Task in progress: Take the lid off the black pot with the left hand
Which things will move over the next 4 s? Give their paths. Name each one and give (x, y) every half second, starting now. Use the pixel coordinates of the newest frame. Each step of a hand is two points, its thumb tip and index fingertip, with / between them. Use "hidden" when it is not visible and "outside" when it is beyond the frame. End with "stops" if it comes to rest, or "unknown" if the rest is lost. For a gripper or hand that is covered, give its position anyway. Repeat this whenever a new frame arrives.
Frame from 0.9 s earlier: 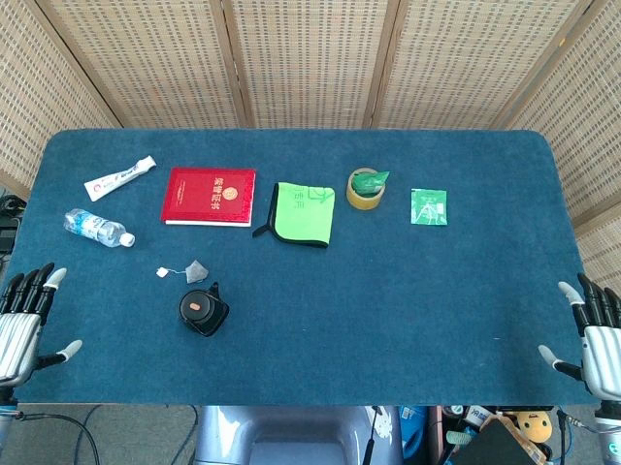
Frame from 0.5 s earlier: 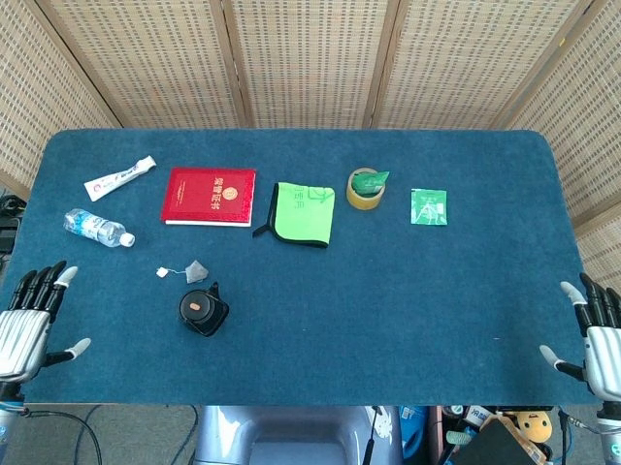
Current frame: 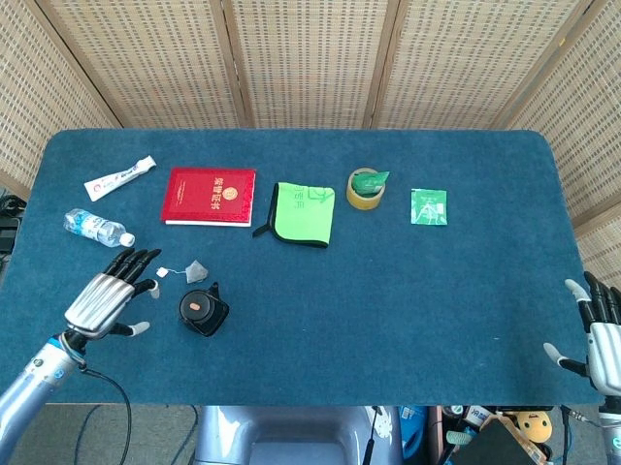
black pot lid with orange knob: (196, 306) (196, 306) (196, 306) (196, 306) (196, 306) (194, 300) (169, 284) (162, 303) (164, 309)
left robot hand: (147, 325)/(156, 295) (164, 317)/(171, 297) (179, 312)/(186, 297) (189, 312)/(196, 298) (192, 312)/(197, 301) (190, 305)/(194, 296) (165, 290)/(168, 280) (158, 309)/(160, 299) (139, 303)/(141, 239)

